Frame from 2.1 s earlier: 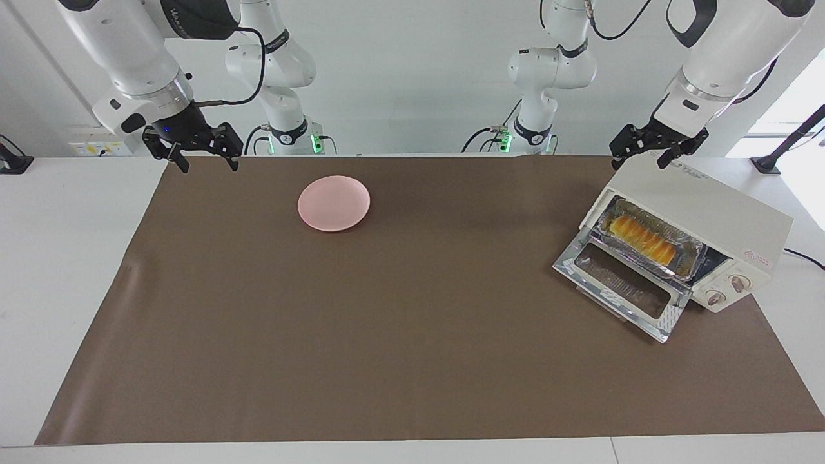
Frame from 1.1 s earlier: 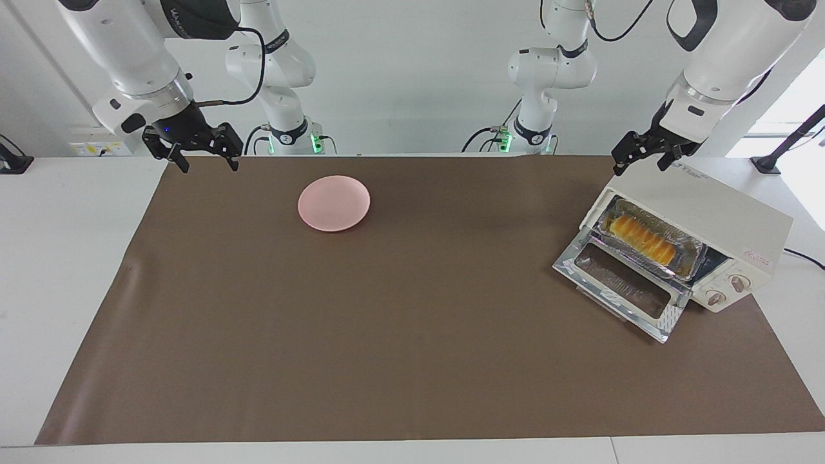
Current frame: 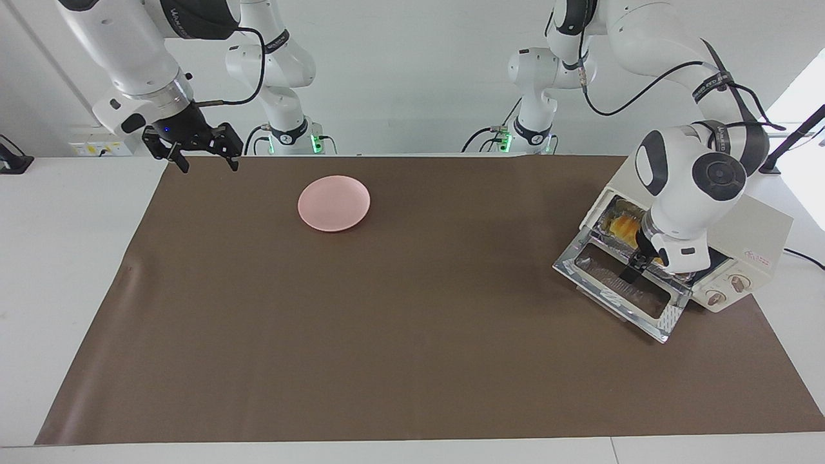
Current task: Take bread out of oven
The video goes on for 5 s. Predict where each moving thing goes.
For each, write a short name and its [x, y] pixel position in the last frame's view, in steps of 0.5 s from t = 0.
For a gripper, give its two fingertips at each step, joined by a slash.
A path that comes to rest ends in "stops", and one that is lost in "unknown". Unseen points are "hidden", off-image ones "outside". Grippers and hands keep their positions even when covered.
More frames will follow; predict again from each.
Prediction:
foil tray: [647, 240] [647, 240] [647, 240] [645, 247] [622, 261] [566, 272] [469, 269] [444, 267] stops
yellow ridged bread: [642, 238] [642, 238] [642, 238] [639, 246] [616, 260] [559, 271] [461, 268] [439, 265] stops
robot's left gripper: [628, 277]/[648, 248] [620, 277]/[638, 249] [617, 277]/[634, 251] [628, 264]/[629, 263] [603, 277]/[604, 277] [478, 276]/[478, 275] [430, 267]/[430, 267] [406, 263]/[417, 263] [422, 265]/[460, 260] [547, 226]/[588, 219] [602, 161]/[645, 157]
robot's right gripper: [188, 168]/[234, 167] [188, 168]/[234, 167] [188, 168]/[234, 167] [188, 168]/[234, 167] [188, 168]/[234, 167] [188, 168]/[234, 167] [188, 168]/[234, 167] [188, 168]/[234, 167] [188, 168]/[234, 167] [180, 168]/[225, 167] [217, 172]/[262, 170]

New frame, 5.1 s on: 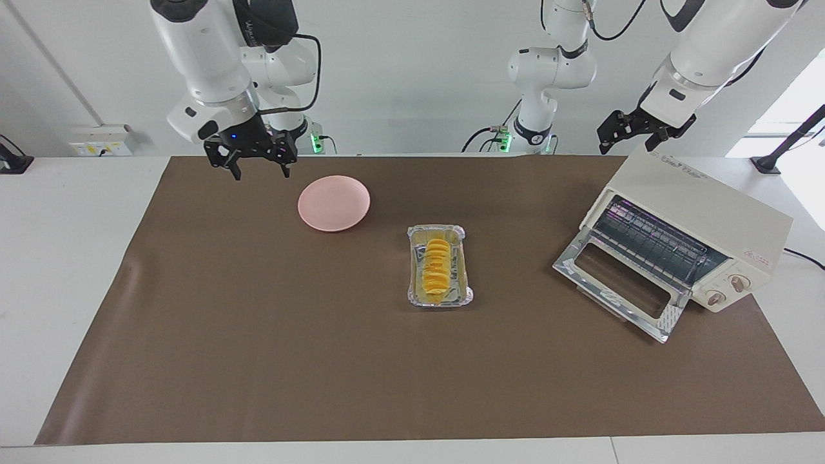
foil tray: [440, 267] [440, 267] [440, 267] [440, 267] [433, 269] [403, 276] [346, 282] [319, 278] stops
yellow ridged bread: [437, 267] [437, 267] [437, 267] [437, 267] [431, 269] [402, 277] [347, 282] [323, 280] stops
robot's right gripper: [255, 180]/[299, 178] [337, 224]/[375, 224] [378, 244]/[412, 247] [391, 251]/[417, 253] [407, 252]/[408, 253] [378, 258]/[379, 258] [299, 266]/[300, 266] [293, 260]/[294, 260] [281, 256]/[305, 254] [299, 265]/[333, 264] [302, 267]/[332, 267]

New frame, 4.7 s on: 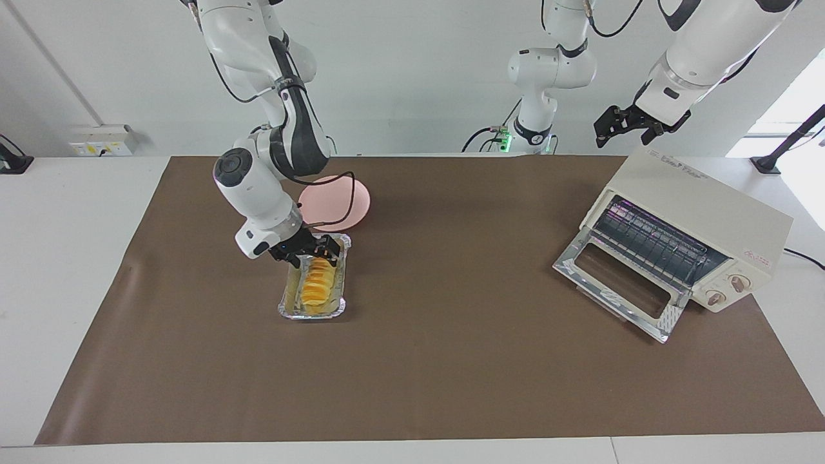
yellow ridged bread: [320, 278] [319, 278] [319, 275] [318, 260] [323, 222] [329, 200] stops
robot's right gripper: [299, 267]/[332, 266] [303, 267]/[331, 267] [314, 269]/[323, 269] [317, 254]/[320, 253] [330, 185]/[333, 185] [331, 180]/[334, 180] [332, 192]/[335, 192] [325, 190]/[344, 191] [278, 180]/[315, 177] [221, 176]/[265, 174] [199, 186]/[244, 186]

